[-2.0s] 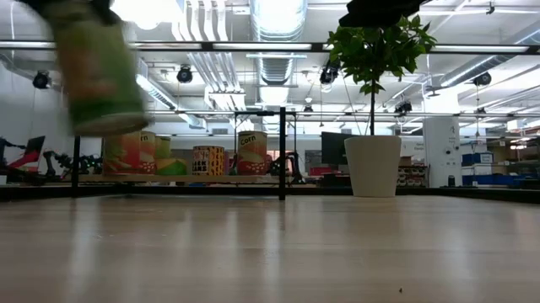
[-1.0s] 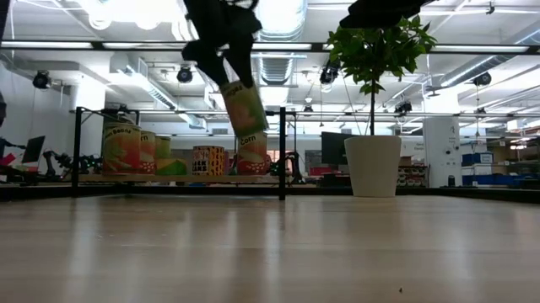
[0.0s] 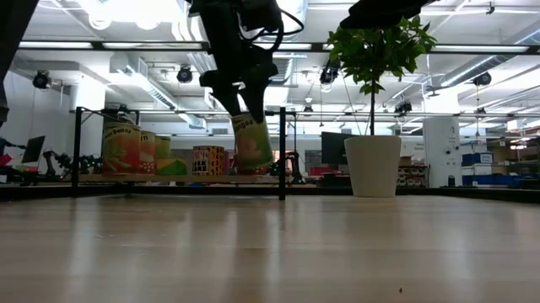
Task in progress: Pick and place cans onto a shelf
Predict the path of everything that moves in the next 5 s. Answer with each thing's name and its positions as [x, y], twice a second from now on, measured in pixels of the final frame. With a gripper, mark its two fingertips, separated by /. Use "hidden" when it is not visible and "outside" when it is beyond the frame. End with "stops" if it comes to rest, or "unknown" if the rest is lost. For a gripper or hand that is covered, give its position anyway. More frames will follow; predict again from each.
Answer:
robot's left gripper: [240, 119]/[258, 120] [243, 118]/[261, 119] [243, 119]/[263, 120] [259, 71]/[275, 65] [239, 13]/[247, 5] outside outside outside stops
robot's right gripper: [351, 13]/[342, 25] [351, 13]/[342, 25] [353, 15]/[343, 27] [353, 15]/[344, 28] [339, 27]/[336, 40] [291, 23]/[293, 28] [256, 70]/[256, 70] [263, 128]/[263, 128] [255, 129]/[255, 129] [252, 109]/[252, 109] [253, 122]/[253, 122]

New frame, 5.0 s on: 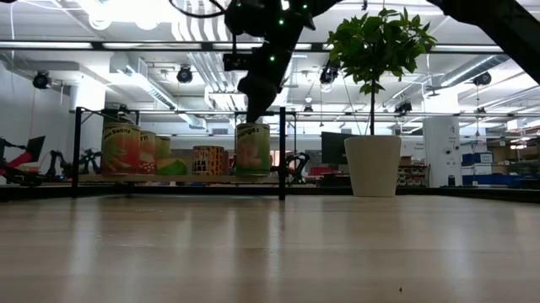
robot's right gripper: [253, 122]/[253, 122] [247, 128]/[247, 128] [249, 129]/[249, 129] [250, 129]/[250, 129] [250, 128]/[250, 128] [249, 123]/[249, 123] [247, 91]/[247, 91] [254, 70]/[254, 70] [273, 61]/[273, 61] [308, 56]/[308, 56] [352, 44]/[352, 44]

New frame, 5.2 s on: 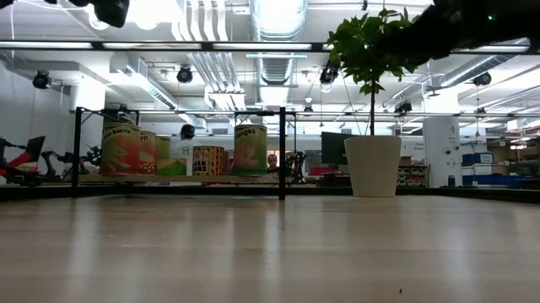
robot's left gripper: outside [126, 8]/[126, 8] [108, 2]/[108, 2] [99, 15]/[99, 15] [103, 41]/[103, 41] [105, 63]/[105, 63] [112, 70]/[112, 70] stops
robot's right gripper: [370, 43]/[370, 43] [401, 55]/[401, 55] [409, 55]/[409, 55] [416, 55]/[416, 55] [427, 69]/[427, 69] [425, 85]/[425, 85] [424, 90]/[424, 90] stops

